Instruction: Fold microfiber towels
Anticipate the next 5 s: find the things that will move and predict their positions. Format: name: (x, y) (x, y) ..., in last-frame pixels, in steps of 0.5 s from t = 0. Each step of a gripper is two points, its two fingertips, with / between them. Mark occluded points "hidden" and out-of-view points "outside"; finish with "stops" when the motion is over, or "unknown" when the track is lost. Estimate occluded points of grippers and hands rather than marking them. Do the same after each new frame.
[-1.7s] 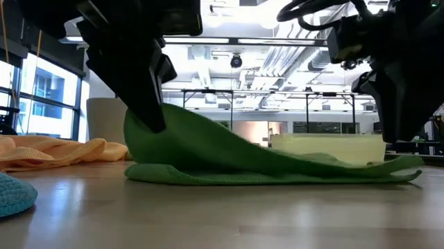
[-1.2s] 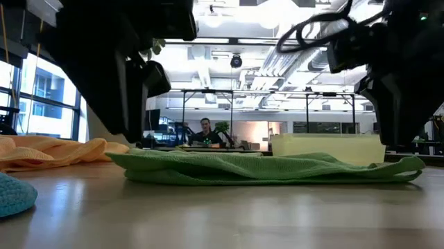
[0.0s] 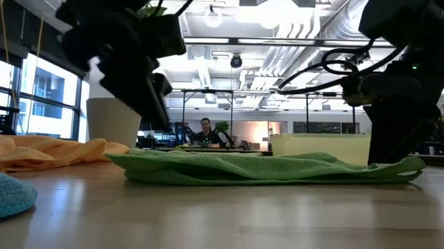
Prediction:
green microfiber towel: (267, 169) (267, 168) (267, 169) (267, 169) (265, 169) (301, 161) (336, 153) (330, 150) (312, 149) (304, 157) (302, 163)
robot's left gripper: (168, 118)/(162, 114) (171, 122)/(164, 119) (170, 123)/(163, 120) (168, 124)/(161, 122) (166, 126)/(159, 124) (163, 128)/(156, 126) (159, 131)/(153, 129) (154, 115)/(148, 111) (149, 78)/(140, 73) (140, 66)/(129, 60) (144, 63)/(134, 56)
robot's right gripper: (370, 169)/(377, 173) (352, 160)/(363, 168) (365, 163)/(377, 169) (342, 173)/(356, 180) (344, 181)/(350, 183) (356, 180)/(356, 180) (380, 128)/(380, 128) (334, 93)/(334, 93) (279, 109)/(279, 109) (255, 137)/(256, 137) (283, 107)/(287, 106)

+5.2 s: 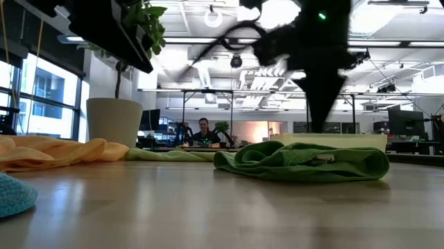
green microfiber towel: (302, 163) (302, 163) (301, 163) (310, 154) (325, 139) (340, 124) (335, 128) (324, 138) (318, 146) (319, 149) (319, 149)
robot's left gripper: (149, 57)/(140, 49) (152, 54)/(144, 44) (154, 56)/(147, 47) (161, 62)/(155, 56) (162, 63)/(158, 57) (166, 63)/(163, 58) (170, 64)/(168, 61) (172, 64)/(170, 63) (174, 70)/(174, 70) (173, 71)/(174, 70) (171, 71)/(169, 66)
robot's right gripper: (320, 132)/(322, 127) (311, 139)/(319, 141) (306, 169)/(317, 174) (307, 177)/(308, 177) (319, 148)/(319, 148) (332, 95)/(332, 95) (318, 116)/(318, 116) (308, 129)/(308, 129) (309, 129)/(307, 125) (319, 115)/(320, 114) (414, 84)/(421, 89)

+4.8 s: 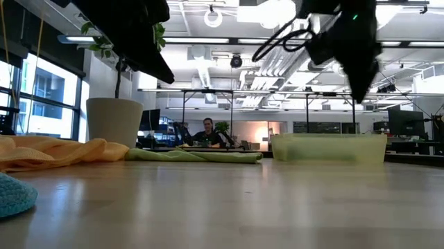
yellow microfiber towel: hidden hidden hidden hidden hidden (423, 136) (356, 130) (288, 124) (244, 127) (236, 142) (237, 150)
robot's left gripper: (172, 72)/(171, 68) (169, 70)/(167, 64) (167, 67)/(163, 60) (166, 66)/(162, 59) (166, 66)/(162, 59) (172, 60)/(168, 53) (181, 48)/(178, 40) (193, 21)/(189, 12) (189, 65)/(187, 63) (176, 87)/(174, 86) (164, 96)/(161, 96)
robot's right gripper: (359, 100)/(361, 103) outside outside outside outside outside (315, 83)/(315, 83) (253, 56)/(253, 56) (241, 63)/(241, 63) (218, 105)/(218, 105) (221, 87)/(228, 89)

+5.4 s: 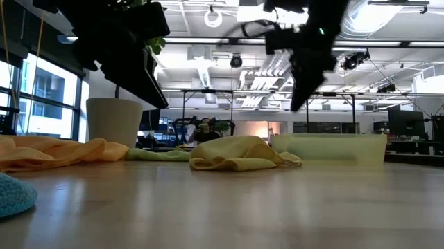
yellow microfiber towel: (239, 155) (239, 155) (239, 155) (239, 155) (253, 146) (243, 122) (234, 105) (237, 106) (240, 106) stops
robot's left gripper: (164, 96)/(162, 95) (165, 96)/(162, 95) (165, 96)/(163, 95) (165, 96)/(163, 95) (193, 69)/(191, 67) (228, 42)/(228, 38) outside (239, 25)/(240, 20) (216, 67)/(217, 66) (205, 82)/(206, 80) (237, 34)/(236, 31)
robot's right gripper: (293, 113)/(293, 111) (292, 156)/(290, 152) (289, 170)/(287, 165) (289, 170)/(289, 170) (285, 119)/(285, 119) (271, 45)/(271, 45) (271, 5)/(271, 5) outside outside outside outside

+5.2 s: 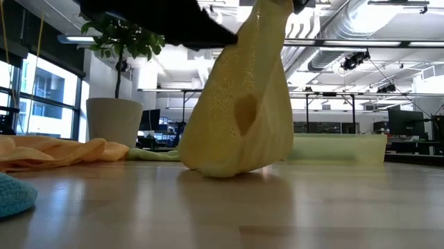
yellow microfiber towel: (240, 105) (232, 110) (232, 111) (230, 112) (241, 116) (240, 96) (226, 72) (217, 116) (216, 69) (212, 44) (215, 64)
robot's left gripper: (239, 34)/(237, 30) (182, 88)/(168, 84) (182, 116)/(174, 112) (192, 117)/(186, 110) (183, 111)/(183, 111) (188, 35)/(188, 35) (186, 6)/(186, 6) (172, 73)/(172, 73) outside outside outside
robot's right gripper: outside (269, 3)/(269, 3) (265, 7)/(265, 7) (264, 11)/(264, 11) (275, 38)/(275, 38) (274, 31)/(274, 31) (265, 26)/(265, 26) (275, 77)/(275, 77) (251, 12)/(251, 12) outside outside

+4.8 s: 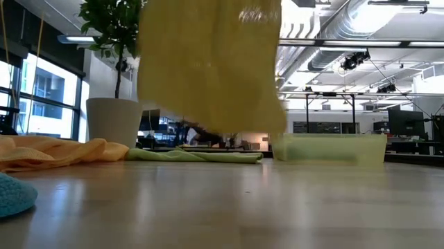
yellow microfiber towel: (210, 61) (222, 69) (220, 95) (225, 118) (212, 133) (212, 162) (209, 160) (207, 159) (207, 160) (210, 164) (222, 164)
robot's left gripper: outside outside (184, 4)/(184, 4) (137, 66)/(137, 66) (114, 90)/(114, 90) (137, 147)/(137, 147) (138, 145)/(138, 145) (144, 138)/(144, 138) (145, 129)/(141, 133) (120, 138)/(109, 142) (132, 142)/(124, 145)
robot's right gripper: outside outside (275, 18)/(275, 18) (352, 87)/(351, 87) (315, 105)/(315, 105) (290, 145)/(290, 145) (282, 154)/(281, 154) (276, 148)/(276, 148) (281, 146)/(280, 141) (288, 144)/(288, 142) (306, 175)/(307, 172)

